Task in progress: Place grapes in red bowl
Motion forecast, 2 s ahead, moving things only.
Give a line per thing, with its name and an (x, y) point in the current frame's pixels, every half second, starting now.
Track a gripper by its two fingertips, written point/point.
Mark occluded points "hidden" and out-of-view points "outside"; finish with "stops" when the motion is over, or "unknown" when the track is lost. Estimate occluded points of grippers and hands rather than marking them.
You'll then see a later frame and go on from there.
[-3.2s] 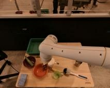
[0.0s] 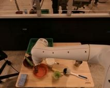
bunch of dark grapes: (36, 69) (38, 69) (41, 70) (41, 71) (41, 70)
robot's right gripper: (35, 65)/(34, 63) (39, 69)/(34, 59) (40, 70)/(34, 58) (41, 69)/(35, 57) (44, 67)/(37, 55)

